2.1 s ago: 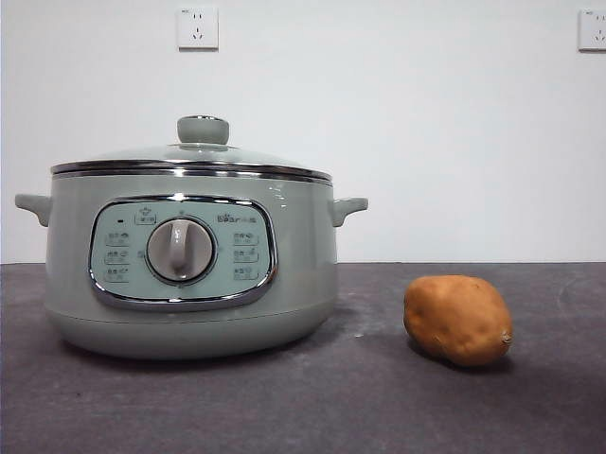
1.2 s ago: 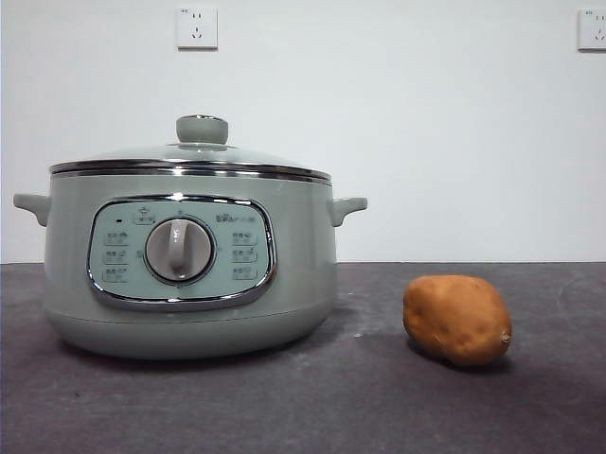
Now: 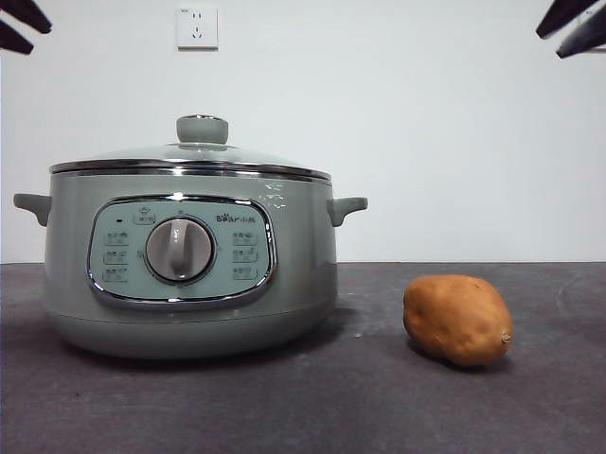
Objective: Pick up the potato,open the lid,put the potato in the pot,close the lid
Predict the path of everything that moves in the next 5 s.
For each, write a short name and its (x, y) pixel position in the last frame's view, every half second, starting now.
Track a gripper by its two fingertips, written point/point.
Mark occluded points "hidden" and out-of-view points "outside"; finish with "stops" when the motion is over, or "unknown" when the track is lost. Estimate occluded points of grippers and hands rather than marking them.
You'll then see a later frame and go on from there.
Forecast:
orange-brown potato: (457, 320) (457, 320) (457, 320) (471, 290) (510, 212) (526, 187) (528, 185) (490, 153) (323, 62) (200, 175) hidden
glass pot lid with knob: (192, 156) (192, 156) (192, 156) (192, 156) (192, 156) (192, 156) (192, 156) (150, 32) hidden hidden hidden
left gripper: (31, 50)/(49, 29) (23, 54)/(78, 0) (19, 58)/(75, 1) (45, 69)/(102, 16) (128, 87)/(184, 51) (175, 135)/(232, 114) (187, 145)/(232, 136) outside outside outside outside
right gripper: (540, 36)/(560, 56) (447, 95)/(525, 138) (407, 286)/(483, 280) (425, 303)/(496, 284) (460, 226)/(543, 207) (473, 201)/(561, 182) (474, 200)/(563, 180) (441, 165)/(529, 152) (283, 64)/(356, 78) (164, 187)/(222, 185) (165, 244)/(225, 246)

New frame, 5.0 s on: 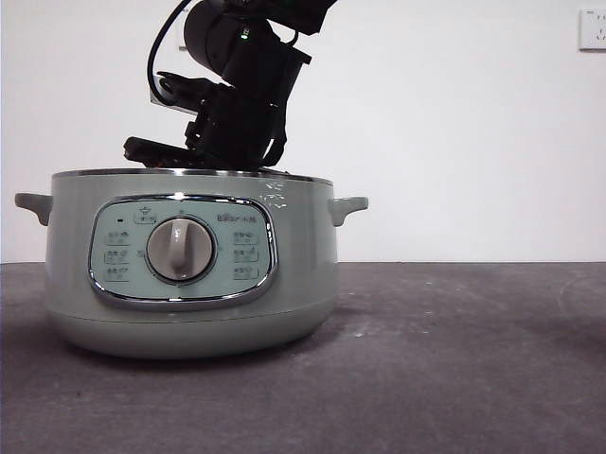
glass pot lid with knob: hidden hidden (107, 58) (169, 125) (193, 153) stops
left gripper: outside outside (100, 25)/(145, 23) (167, 105)/(211, 100) (189, 139)/(236, 130) (187, 133)/(247, 121) (139, 30)/(200, 25) outside outside (26, 7)/(76, 0) outside
right gripper: (165, 244)/(223, 246) (175, 236)/(254, 244) outside outside outside outside outside outside (519, 18)/(528, 27) (523, 16)/(533, 26) (523, 16)/(533, 26)

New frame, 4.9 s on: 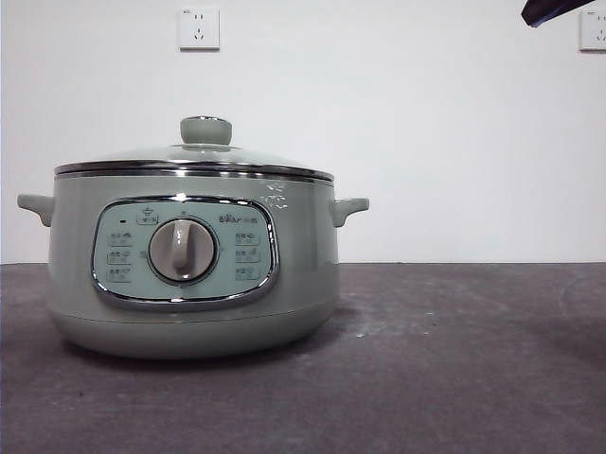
right gripper: (523, 16)/(533, 26) (523, 16)/(533, 26) (524, 15)/(534, 25) (557, 0)/(567, 3) outside outside outside outside outside outside outside

